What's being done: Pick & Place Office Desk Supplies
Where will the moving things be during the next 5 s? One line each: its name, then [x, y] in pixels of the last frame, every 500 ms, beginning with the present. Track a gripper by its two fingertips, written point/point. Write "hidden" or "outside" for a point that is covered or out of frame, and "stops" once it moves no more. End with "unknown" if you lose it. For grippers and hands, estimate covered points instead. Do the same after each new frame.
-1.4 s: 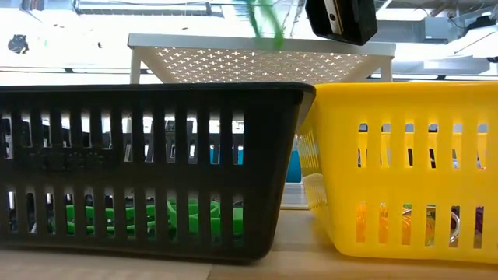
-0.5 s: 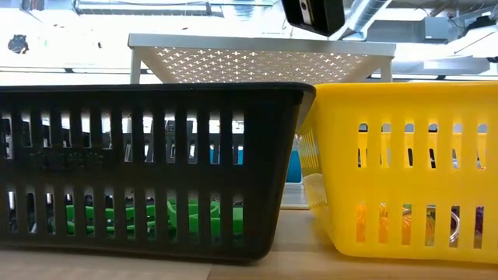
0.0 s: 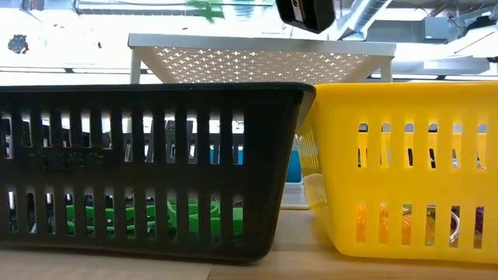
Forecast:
green strap: [205, 7] [152, 87] [98, 167] [66, 215] stops

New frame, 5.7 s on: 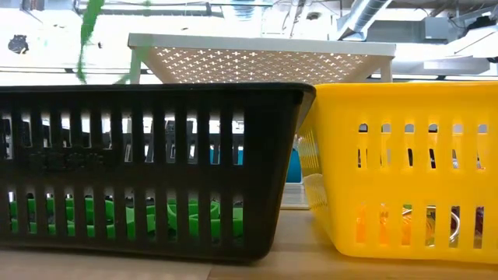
green strap: [109, 37] [125, 52] [133, 55] [138, 128] [140, 213] stops
robot's left gripper: outside [140, 24]/[140, 24] [137, 24]/[137, 18] [138, 27]/[138, 2] outside [174, 18]/[180, 13] [146, 100]/[153, 100] [124, 155]/[132, 155] [119, 167]/[128, 167] [119, 166]/[128, 166] [117, 177]/[126, 177]

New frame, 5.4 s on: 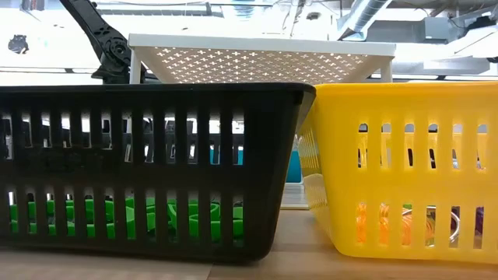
green strap: hidden hidden hidden hidden [151, 37] [129, 33] [148, 37] [180, 187] [187, 222] stops
robot's left gripper: [118, 179]/[125, 179] [130, 168]/[130, 168] [67, 94]/[67, 94] outside outside [161, 27]/[161, 27] [150, 28]/[151, 20] outside outside [181, 63]/[189, 56] [167, 114]/[176, 107]

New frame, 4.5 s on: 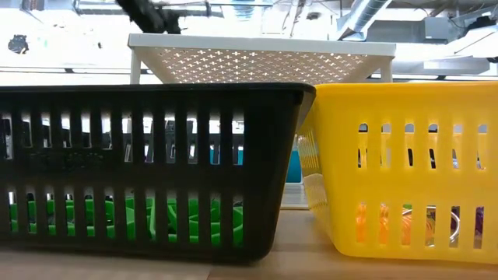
robot's left gripper: [181, 63]/[189, 56] [167, 114]/[176, 107] [176, 157]/[185, 152] [177, 169]/[187, 166] [175, 171]/[185, 169] [178, 183]/[187, 181] [180, 184]/[182, 184] [175, 170]/[175, 170] [148, 144]/[148, 144] [106, 84]/[106, 84] outside

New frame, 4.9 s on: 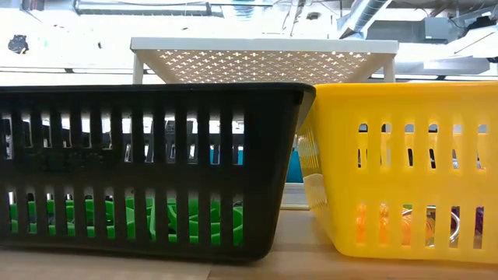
green strap: hidden hidden [152, 9] [105, 41] [156, 86] [148, 167] [144, 215] stops
robot's left gripper: outside outside [141, 13]/[141, 13] [141, 37]/[141, 37] [160, 53]/[160, 53] [153, 69]/[164, 51] outside outside outside [190, 25]/[195, 19] [203, 96]/[211, 89]

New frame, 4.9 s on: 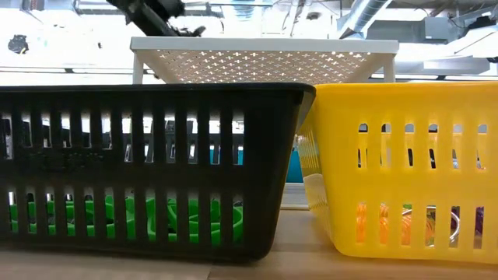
blue case: [253, 165] [253, 165] [253, 165] [251, 164] [246, 156] [230, 128] [218, 79] [215, 51] [212, 37] [216, 38] [235, 54]
robot's left gripper: [200, 79]/[207, 72] [203, 136]/[211, 131] [201, 153]/[210, 149] [204, 163]/[210, 161] [208, 159]/[208, 159] [200, 129]/[200, 129] [182, 98]/[182, 98] [172, 62]/[172, 62] [159, 54]/[159, 54] [167, 59]/[167, 59] [189, 82]/[189, 82]

